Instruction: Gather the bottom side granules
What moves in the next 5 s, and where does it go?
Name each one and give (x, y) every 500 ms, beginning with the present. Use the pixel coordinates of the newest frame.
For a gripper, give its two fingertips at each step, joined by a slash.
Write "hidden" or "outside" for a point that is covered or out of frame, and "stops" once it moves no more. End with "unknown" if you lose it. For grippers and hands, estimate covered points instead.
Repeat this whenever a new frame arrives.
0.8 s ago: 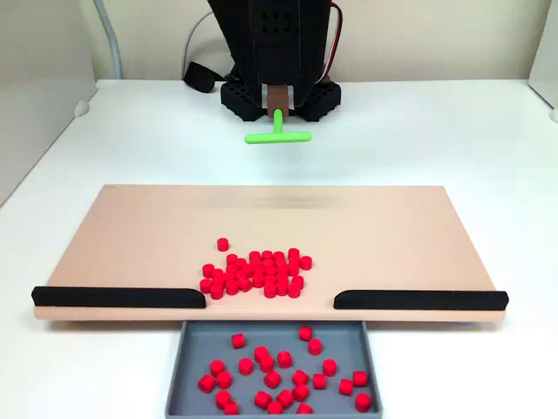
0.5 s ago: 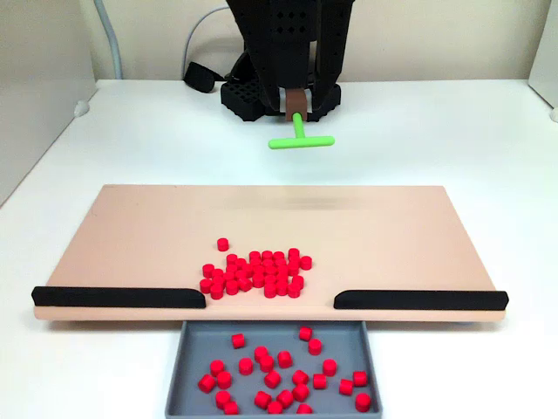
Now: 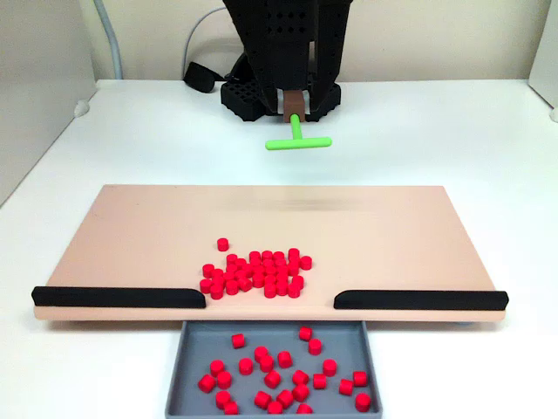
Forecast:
green T-shaped scraper with brown handle: (296, 124) (292, 129) (286, 129) (279, 129) (271, 131) (252, 146) (227, 180) (221, 202) (223, 209) (229, 218) (233, 230)
red cylindrical granule: (222, 244) (222, 244) (222, 244) (222, 244) (222, 244) (222, 244) (222, 244) (222, 244) (222, 244) (223, 250) (221, 262)
black robot gripper: (279, 108)/(310, 108) (276, 112)/(306, 112) (270, 112)/(300, 112) (264, 112)/(294, 112) (256, 113)/(287, 113) (237, 127)/(268, 127) (216, 161)/(246, 161) (211, 183)/(241, 183) (212, 190)/(243, 190) (216, 198)/(247, 198) (219, 209)/(251, 209)

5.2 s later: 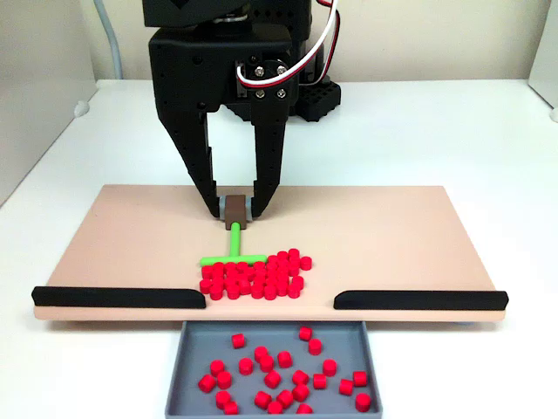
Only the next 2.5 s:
green T-shaped scraper with brown handle: (235, 235) (247, 218) (268, 174) (283, 146) (283, 151) (281, 153)
black robot gripper: (220, 213)/(252, 213) (231, 196)/(262, 196) (252, 155)/(284, 155) (267, 129)/(299, 129) (267, 133)/(299, 133) (265, 134)/(297, 134)

